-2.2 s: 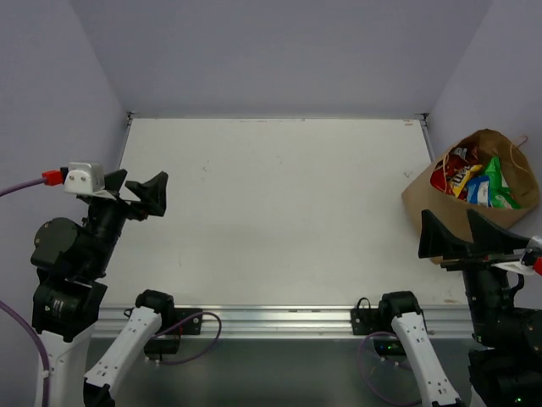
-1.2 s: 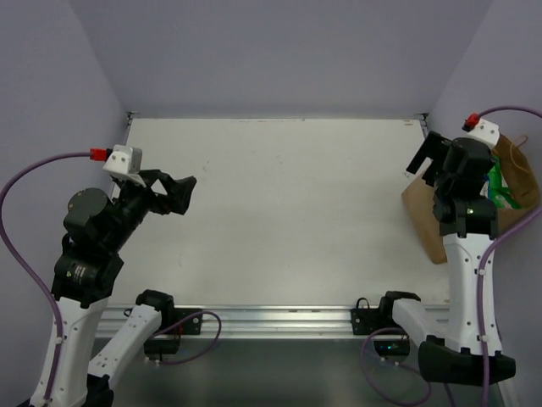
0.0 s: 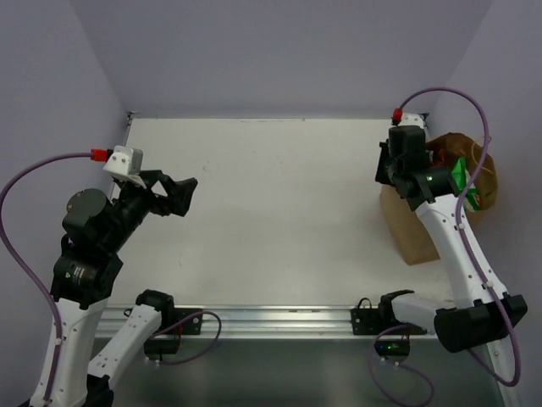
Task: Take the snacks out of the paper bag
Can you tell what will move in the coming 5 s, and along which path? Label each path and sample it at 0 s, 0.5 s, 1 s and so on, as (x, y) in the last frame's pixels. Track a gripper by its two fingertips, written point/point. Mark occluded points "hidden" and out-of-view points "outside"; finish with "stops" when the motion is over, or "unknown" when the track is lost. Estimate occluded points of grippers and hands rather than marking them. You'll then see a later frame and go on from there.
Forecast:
brown paper bag: (435, 197) (321, 189) (278, 185) (276, 184) (275, 183) (274, 183) (278, 183) (278, 183) (267, 183) (244, 181) (237, 184)
yellow M&M's packet: hidden (310, 181) (268, 176) (267, 174) (266, 173) (267, 173) (268, 173) (268, 173) (261, 171) (248, 168) (244, 173)
blue and white snack packet: hidden (284, 186) (283, 184) (282, 182) (281, 182) (280, 182) (282, 181) (283, 181) (270, 181) (245, 184) (233, 192)
orange-red Doritos bag: (434, 161) (268, 158) (264, 159) (261, 157) (261, 154) (261, 154) (263, 154) (263, 154) (258, 154) (249, 157) (244, 168)
red fruit candy bag: hidden (291, 182) (249, 181) (249, 179) (248, 178) (248, 178) (251, 178) (250, 179) (241, 174) (226, 159) (229, 158)
green chip bag: (463, 186) (298, 176) (298, 175) (298, 172) (297, 170) (297, 170) (299, 170) (299, 170) (288, 173) (264, 187) (249, 206)
robot's left gripper: (163, 170)/(196, 179) (161, 169)/(194, 177) (159, 171)/(193, 176) (190, 168)/(216, 166) (232, 181)/(261, 182) (221, 180)/(251, 174) (220, 180)/(251, 172) (225, 187)/(244, 183) (223, 176)/(223, 176) (204, 136)/(204, 136) (219, 130)/(219, 130)
robot's right gripper: (384, 170)/(384, 170) (265, 159)/(266, 159) (214, 159)/(238, 157) (273, 116)/(312, 116) (312, 146)/(350, 146) (317, 164)/(353, 163) (322, 172)/(358, 170) (320, 180)/(355, 177) (312, 187)/(345, 179) (284, 187)/(310, 173) (250, 170)/(272, 158)

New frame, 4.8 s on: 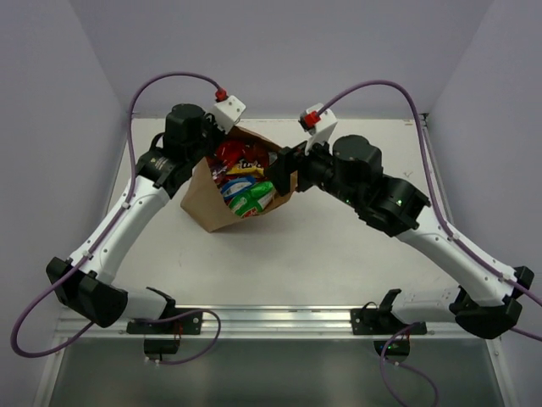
brown paper bag: (237, 180) (235, 190) stops
yellow M&M's packet: (245, 169) (241, 181) (242, 184) (242, 187) (242, 188) (260, 179) (335, 141) (330, 177) (325, 187) stops
blue and white snack packet: (237, 187) (227, 201) (225, 204) stops
orange-red Doritos bag: (247, 163) (239, 178) (238, 181) (237, 183) (237, 183) (238, 183) stops
red fruit candy bag: (229, 153) (229, 166) (229, 168) (229, 170) (228, 170) stops
green chip bag: (252, 199) (244, 218) (241, 222) stops
robot's left gripper: (216, 129)/(216, 129) (219, 140)/(219, 140) stops
robot's right gripper: (264, 170)/(289, 155) (241, 189)/(263, 183) (235, 198)/(257, 195) (248, 192)/(263, 182) (247, 196)/(254, 190) (256, 185)/(257, 185) (346, 137)/(346, 137) (334, 179)/(336, 179) (318, 162)/(338, 166) (247, 183)/(263, 165) (235, 214)/(240, 191)

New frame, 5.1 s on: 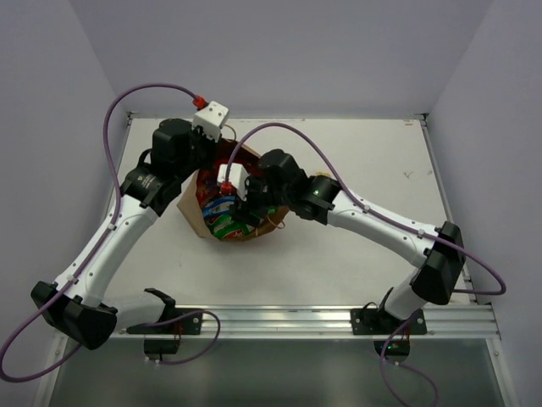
blue and white snack packet: (223, 206) (221, 205) (221, 199) (322, 128) (343, 169) (344, 192) stops
orange-red Doritos bag: (239, 187) (239, 187) (239, 187) (240, 190) (240, 191) (240, 191) (239, 191) (235, 192) (234, 191) (257, 172) (310, 134)
red fruit candy bag: (224, 170) (224, 170) (224, 170) (225, 170) (225, 172) (225, 172) (224, 172) (222, 173) (221, 174) (222, 181) (227, 184)
robot's left gripper: (217, 144)/(217, 144) (217, 144)/(217, 144) (217, 144)/(217, 144) (211, 143)/(211, 143) (211, 144)/(211, 144) (211, 146)/(211, 146) (211, 146)/(211, 146) (211, 146)/(211, 146) (211, 146)/(211, 146) (209, 150)/(209, 150) (203, 150)/(203, 150)
robot's right gripper: (233, 217)/(237, 195) (232, 208)/(234, 197) (238, 194)/(238, 194) (335, 136)/(335, 136) (357, 188)/(358, 188) (330, 167)/(352, 170) (243, 165)/(263, 152) (246, 184)/(269, 172) (252, 184)/(255, 182) (263, 167)/(263, 167) (325, 125)/(325, 125)

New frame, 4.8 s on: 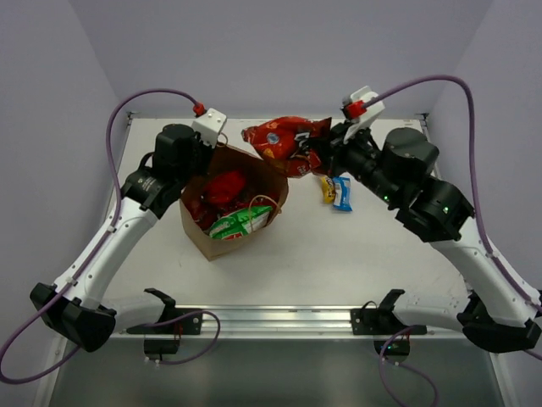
brown paper bag: (232, 200) (230, 200) (230, 200) (230, 200) (232, 201) (234, 204) (232, 204) (232, 204) (231, 202) (220, 196) (217, 189)
orange-red Doritos bag: (288, 146) (330, 126) (330, 137) (356, 159) stops
red fruit candy bag: (224, 188) (229, 180) (228, 179) (228, 179) (230, 180) (228, 185) (222, 189) (219, 191) (228, 181) (298, 125) (289, 154)
large red cookie bag: (224, 204) (224, 203) (224, 203) (224, 203) (225, 203) (227, 205) (225, 206) (224, 206) (224, 205) (220, 195) (217, 186)
green chip bag: (240, 223) (238, 219) (237, 219) (237, 219) (239, 221) (244, 226) (244, 227) (245, 228) (243, 223) (232, 217) (222, 215)
dark red Doritos bag: (216, 217) (216, 216) (216, 216) (216, 216) (217, 217) (220, 220) (220, 221) (220, 221) (220, 220) (213, 210) (207, 205)
robot's left gripper: (205, 151)/(205, 151) (202, 150)/(202, 150) (199, 149)/(199, 149) (199, 149)/(199, 149) (201, 149)/(201, 149) (205, 152)/(205, 152) (209, 155)/(209, 155) (207, 155)/(207, 155) (203, 154)/(203, 154) (187, 146)/(187, 146) (193, 136)/(193, 136)
robot's right gripper: (307, 139)/(308, 139) (365, 105)/(366, 105) (340, 129)/(340, 129) (359, 133)/(383, 141) (297, 139)/(326, 126) (231, 196)/(245, 165) (234, 200)/(241, 168) (236, 182)/(236, 181) (243, 174)/(243, 173) (321, 126)/(322, 125) (308, 157)/(309, 157)

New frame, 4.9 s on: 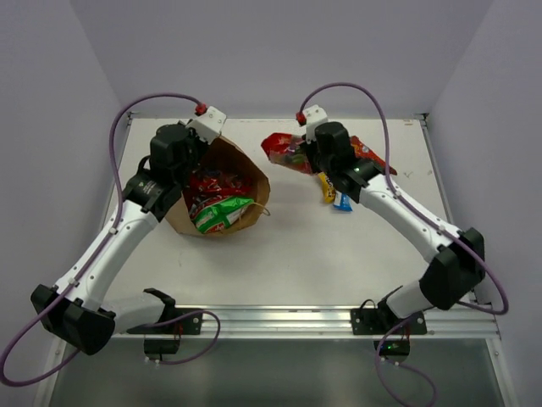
brown paper bag: (217, 188) (222, 194) (224, 197) (220, 204) (218, 206) (217, 208) (217, 206) (218, 203) (216, 203) (218, 204) (218, 209)
red fruit candy bag: (290, 153) (279, 167) (275, 170) stops
large red cookie bag: (217, 186) (215, 190) (216, 192) (212, 198) (210, 200) (210, 200) (211, 199) (212, 196) (212, 195) (216, 195) (225, 190)
green chip bag: (222, 215) (223, 217) (224, 220) (222, 227) (221, 230) (222, 234) (221, 234) (219, 232) (219, 230) stops
dark red Doritos bag: (207, 204) (207, 208) (207, 209) (204, 218) (203, 220) (204, 224) (203, 224) (202, 222) (202, 220) (201, 217) (197, 218)
robot's left gripper: (192, 136)/(192, 136) (197, 146)/(197, 146) (202, 149)/(202, 149) (203, 156)/(203, 156) (206, 159)/(206, 159) (204, 159)/(204, 159) (202, 158)/(202, 158) (202, 159)/(202, 159) (202, 159)/(202, 159) stops
robot's right gripper: (312, 154)/(313, 153) (289, 164)/(304, 162) (256, 159)/(276, 141) (214, 214)/(232, 195) (204, 214)/(222, 198) (216, 198)/(216, 197) (212, 206)/(224, 193) (203, 196)/(223, 181) (202, 193)/(218, 183) (217, 183)/(217, 183) (221, 170)/(221, 170)

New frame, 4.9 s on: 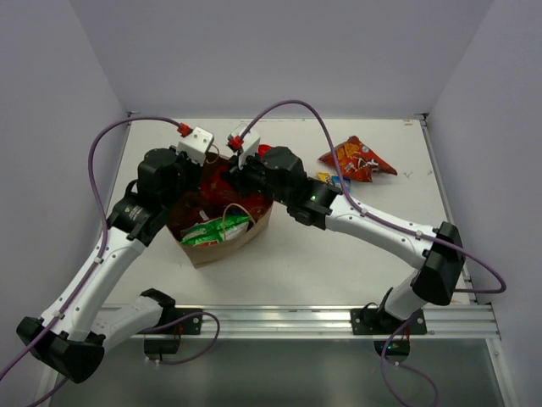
brown paper bag: (218, 209) (213, 206) (210, 195) (208, 191) (207, 188) (209, 191) (213, 194) (214, 198) (212, 201) stops
large red cookie bag: (224, 193) (234, 169) (287, 114) (329, 175) (280, 262) (289, 253) stops
green chip bag: (215, 231) (220, 212) (218, 197) (216, 193) (213, 200) (215, 212) (216, 219) (216, 223) (218, 228) (217, 228) (219, 222)
dark red Doritos bag: (197, 220) (197, 209) (196, 201) (194, 196) (191, 198) (191, 204) (191, 207) (191, 209) (192, 212) (192, 212) (203, 197)
robot's left gripper: (199, 161)/(199, 161) (189, 159)/(189, 159) (177, 158)/(177, 158) (169, 155)/(169, 155) (169, 149)/(169, 149) (173, 147)/(173, 147) (186, 150)/(186, 150) (191, 155)/(191, 155) (192, 155)/(192, 155) (189, 156)/(189, 156) (182, 154)/(182, 154)
robot's right gripper: (221, 173)/(222, 172) (224, 130)/(225, 129) (298, 71)/(298, 70) (332, 149)/(333, 149) (275, 228)/(276, 228) (283, 200)/(299, 196) (241, 172)/(257, 147) (210, 205)/(216, 180) (203, 205)/(211, 182) (204, 197)/(204, 196) (219, 179)/(219, 178)

